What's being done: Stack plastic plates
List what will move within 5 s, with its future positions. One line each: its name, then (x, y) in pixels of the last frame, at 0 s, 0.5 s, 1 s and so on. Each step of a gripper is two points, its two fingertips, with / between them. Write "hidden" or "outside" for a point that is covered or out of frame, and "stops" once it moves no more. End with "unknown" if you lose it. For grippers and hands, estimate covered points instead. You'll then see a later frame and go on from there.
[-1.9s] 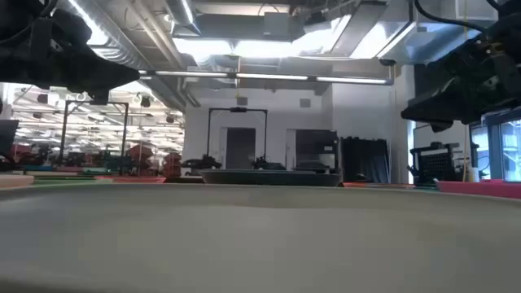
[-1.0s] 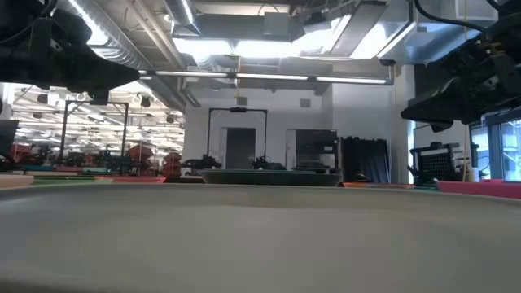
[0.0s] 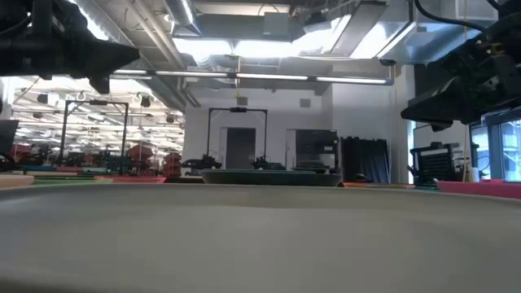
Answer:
green plastic plate: (259, 175) (259, 175) (259, 175) (259, 175) (259, 175) (259, 175) (259, 175) (259, 175) (268, 170) (277, 134) (280, 90)
robot's right gripper: (401, 110)/(400, 112) (394, 96)/(393, 98) (370, 90)/(370, 91) (334, 115)/(336, 115) (317, 114)/(313, 122) (328, 110)/(321, 115) (319, 136)/(318, 126) (307, 172)/(303, 162) (301, 178)/(299, 175) (295, 146)/(295, 146) (305, 73)/(305, 73)

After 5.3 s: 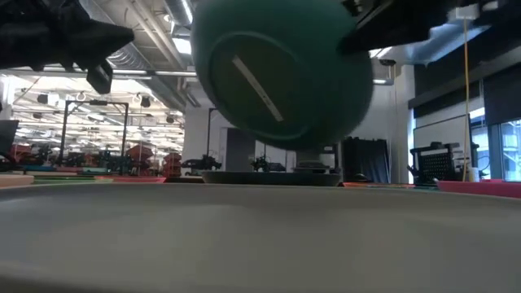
green plastic plate: (282, 65) (279, 28) (280, 58) (277, 117) (268, 169) (260, 179) (260, 172) stops
robot's left gripper: (133, 34)/(132, 33) (135, 30)/(134, 28) (131, 21)/(130, 19) (131, 21)/(130, 19) (133, 23)/(132, 21) (145, 39)/(144, 37) (146, 40)/(146, 38) (148, 46)/(148, 45) stops
robot's right gripper: (335, 46)/(335, 46) outside outside outside/(417, 5) outside (322, 95)/(312, 90) (332, 152)/(319, 146) (323, 183)/(311, 174) (314, 185)/(314, 184) (299, 131)/(299, 131) (309, 38)/(307, 38)

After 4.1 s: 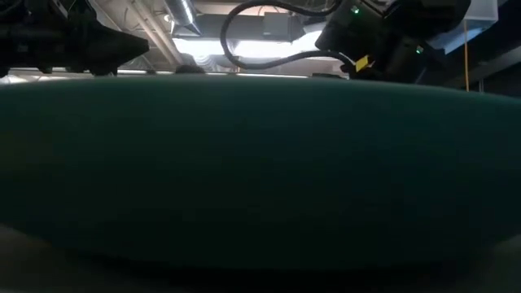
dark gray plastic plate: hidden hidden hidden (273, 51) (256, 86) hidden hidden hidden hidden hidden hidden
robot's right gripper: (314, 183)/(313, 182) (296, 114)/(296, 114) (318, 12)/(317, 12) outside (376, 52)/(350, 69) (424, 33)/(396, 52) (495, 117)/(477, 123) outside outside outside (465, 166)/(465, 166)

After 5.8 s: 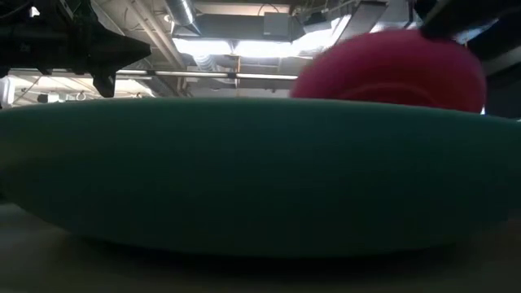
pink plastic plate: (388, 93) (345, 61) (309, 55) (297, 87) (285, 119) (278, 138) stops
robot's left gripper: (150, 49)/(150, 47) (150, 49)/(150, 47) (150, 49)/(150, 47) (150, 47)/(149, 46) (153, 34)/(151, 28) (146, 14)/outside outside outside outside outside outside
robot's right gripper: (420, 31)/(420, 31) outside outside (370, 36)/(353, 46) outside outside outside outside outside outside outside

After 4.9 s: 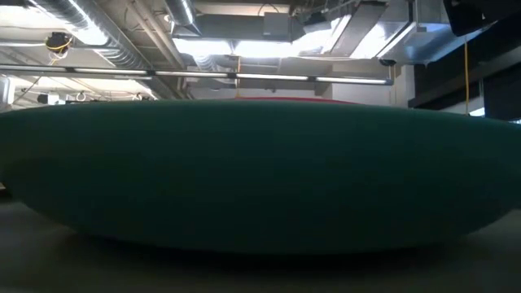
peach plastic plate: hidden hidden hidden hidden (150, 22) (246, 50) (269, 73) (254, 101) hidden hidden hidden
robot's left gripper: outside outside outside outside outside outside (236, 61)/(235, 59) (208, 87)/(202, 83) (202, 59)/(184, 46) outside outside
robot's right gripper: outside outside outside outside outside outside outside outside outside (400, 102)/(399, 99) (401, 174)/(402, 166)

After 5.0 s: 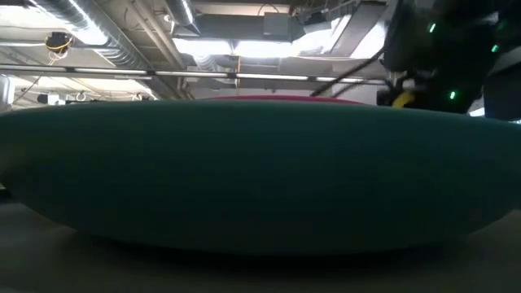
pink plastic plate: (275, 136) (275, 136) (275, 136) (275, 136) (275, 136) (275, 136) (275, 136) (275, 136) (288, 138) stops
transparent teal plastic plate: hidden hidden hidden hidden (354, 91) (354, 22) (334, 23) (279, 77) (273, 107) hidden hidden
robot's left gripper: outside outside outside outside (192, 5)/outside outside outside outside stops
robot's right gripper: (401, 174)/(402, 166) (399, 192)/(401, 184) (391, 188)/(391, 187) (367, 155)/(367, 154) (358, 65)/(358, 65) outside outside (308, 45)/(308, 45) (334, 102)/(332, 104) (351, 85)/(325, 105) (364, 125)/(340, 134)

